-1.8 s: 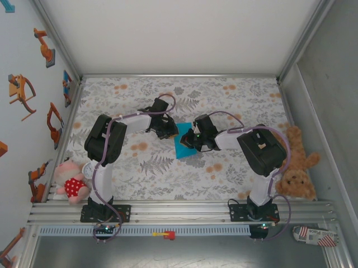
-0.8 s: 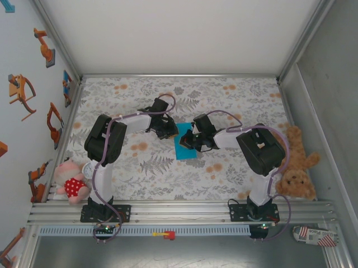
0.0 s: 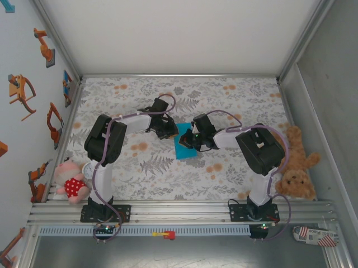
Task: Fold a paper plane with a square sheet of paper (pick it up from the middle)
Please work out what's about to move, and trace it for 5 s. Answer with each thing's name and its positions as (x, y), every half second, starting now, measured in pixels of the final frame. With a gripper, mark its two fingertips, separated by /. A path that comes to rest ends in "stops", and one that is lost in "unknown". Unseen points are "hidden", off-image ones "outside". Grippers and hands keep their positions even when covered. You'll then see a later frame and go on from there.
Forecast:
robot's left gripper: (176, 136)/(178, 135) (176, 136)/(178, 135) (176, 136)/(178, 135) (176, 136)/(178, 135) (166, 126)/(169, 125) (162, 132)/(165, 130) (170, 133)/(172, 132) (177, 139)/(177, 139) (177, 141)/(178, 141) stops

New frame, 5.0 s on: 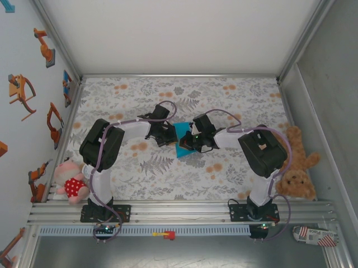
robot's left gripper: (176, 142)/(176, 142) (176, 142)/(176, 142) (176, 142)/(176, 142) (176, 142)/(176, 142) (176, 142)/(176, 142) (176, 142)/(176, 142) (176, 138)/(176, 138) (181, 150)/(181, 149) stops
robot's right gripper: (179, 145)/(179, 145) (179, 152)/(179, 152) (176, 154)/(177, 154) (177, 157)/(177, 157) (182, 145)/(182, 145) (184, 144)/(184, 144) (184, 144)/(184, 144) (184, 143)/(184, 143) (184, 143)/(184, 143) (182, 143)/(182, 143) (183, 146)/(183, 146)

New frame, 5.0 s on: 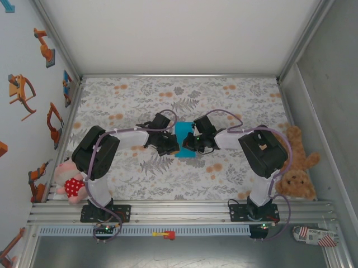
robot's left gripper: (179, 151)/(179, 151) (178, 152)/(178, 152) (178, 152)/(178, 152) (178, 152)/(178, 152) (180, 150)/(180, 150) (183, 149)/(183, 148) (176, 156)/(177, 156) (171, 149)/(173, 149) (177, 139)/(180, 138) stops
robot's right gripper: (183, 146)/(183, 146) (183, 146)/(183, 146) (199, 133)/(199, 133) (185, 140)/(185, 140) (187, 143)/(187, 143) (186, 143)/(186, 143) (186, 142)/(186, 142) (186, 138)/(186, 138) (188, 135)/(196, 141) (188, 137)/(194, 142) (187, 139)/(190, 142)

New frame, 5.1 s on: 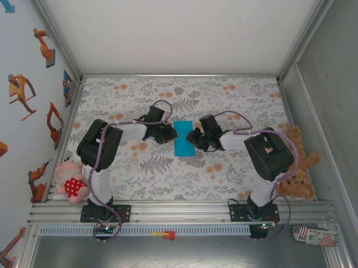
blue folded paper: (184, 138) (184, 138) (184, 138) (184, 138) (182, 131) (180, 120) (174, 109) (171, 106) (173, 105) (166, 109) (151, 106)
robot's left gripper: (175, 138)/(177, 137) (175, 138)/(177, 137) (175, 138)/(177, 137) (175, 138)/(177, 137) (175, 138)/(177, 137) (160, 129)/(166, 125) (158, 119)/(164, 112) (167, 118)/(170, 114) (169, 116)/(169, 115) (164, 118)/(164, 118) (144, 117)/(145, 117)
robot's right gripper: (187, 139)/(190, 142) (185, 137)/(188, 139) (187, 140)/(189, 143) (185, 140)/(186, 141) (185, 140)/(186, 141) (184, 130)/(184, 130) (178, 111)/(178, 111) (175, 109)/(175, 109) (177, 108)/(177, 108) (188, 109)/(192, 114) (203, 111)/(212, 115)

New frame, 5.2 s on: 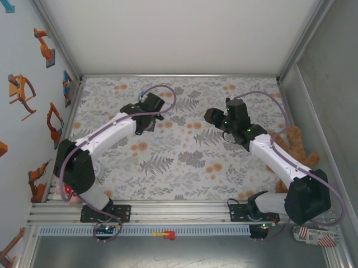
blue folded paper: (144, 104) (158, 129) (160, 132) (160, 133) (165, 135) (172, 139) stops
robot's left gripper: (141, 121)/(142, 121) (159, 132)/(162, 133) (160, 128)/(170, 127) (131, 135)/(147, 128) (132, 133)/(148, 125) (158, 134)/(166, 130) (171, 136)/(174, 134) (170, 138)/(173, 137) (170, 139)/(173, 137) (170, 138)/(172, 137) (164, 137)/(169, 135)
robot's right gripper: (207, 114)/(217, 118) (212, 122)/(222, 127) (203, 127)/(208, 130) (158, 136)/(161, 137) (160, 142)/(164, 143) (175, 144)/(178, 144) (174, 145)/(175, 145) (175, 145)/(175, 145) (183, 152)/(183, 152) (177, 140)/(178, 140) (179, 143)/(180, 143)

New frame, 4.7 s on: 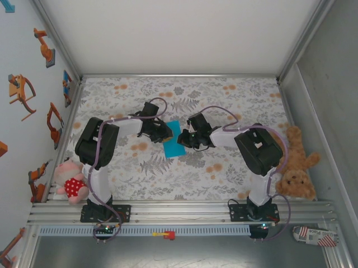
robot's left gripper: (170, 138)/(172, 137) (160, 142)/(166, 140) (162, 147)/(166, 144) (167, 145)/(170, 142) (167, 142)/(168, 141) (167, 141)/(168, 141) (168, 141)/(168, 140) (168, 140)/(168, 140) (167, 141)/(168, 140) (157, 135)/(161, 131) (170, 136)/(172, 135)
robot's right gripper: (178, 142)/(179, 142) (179, 142)/(180, 143) (179, 142)/(180, 143) (179, 142)/(180, 143) (179, 142)/(181, 143) (181, 132)/(189, 130) (168, 156)/(175, 146) (171, 151)/(175, 145) (172, 150)/(173, 149) (171, 155)/(171, 155) (171, 158)/(172, 158)

